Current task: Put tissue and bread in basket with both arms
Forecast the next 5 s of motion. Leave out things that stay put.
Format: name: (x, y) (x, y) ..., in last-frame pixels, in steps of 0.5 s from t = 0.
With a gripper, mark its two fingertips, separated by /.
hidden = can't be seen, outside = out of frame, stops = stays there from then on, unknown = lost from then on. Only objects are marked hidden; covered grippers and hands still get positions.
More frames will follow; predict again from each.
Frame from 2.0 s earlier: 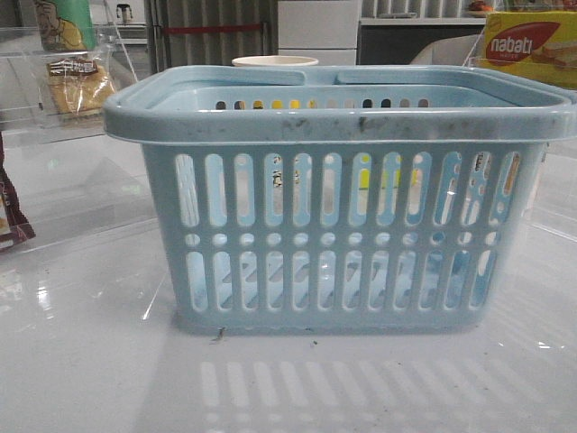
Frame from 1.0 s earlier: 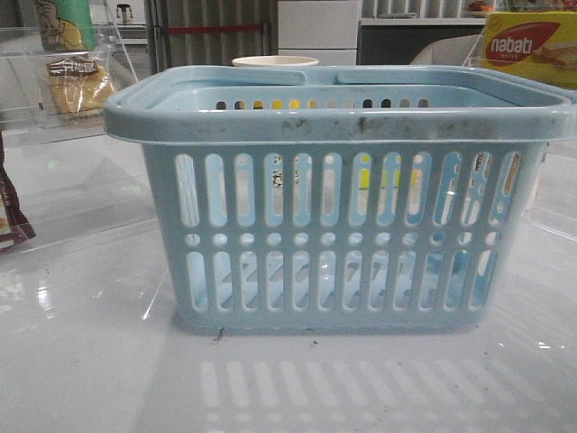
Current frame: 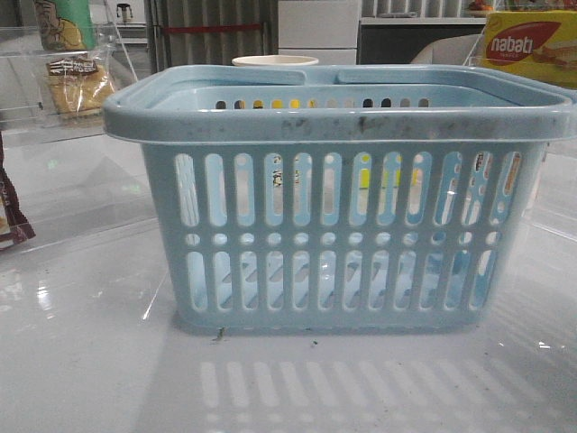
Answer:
black tissue pack: hidden hidden hidden hidden hidden hidden hidden (384, 178) (405, 238) (409, 249) (409, 249)

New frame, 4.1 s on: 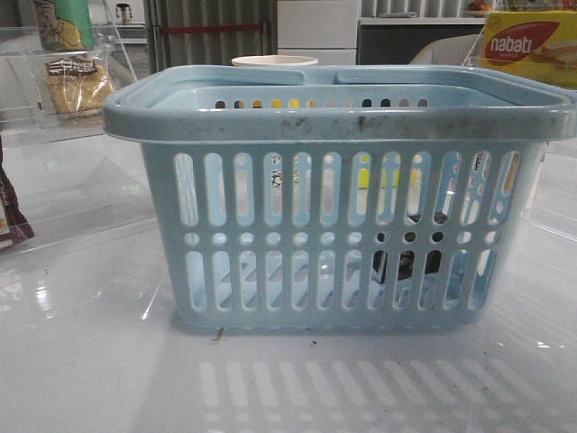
bread in clear wrapper: (78, 86) (78, 86) (78, 86) (78, 86) (79, 82) (80, 77) hidden hidden (346, 204) stops
left gripper: outside outside (37, 63)/(0, 61) (79, 82)/(24, 87) (87, 85)/(45, 91) (76, 74)/(50, 78) outside outside (296, 34)/(253, 46) outside outside

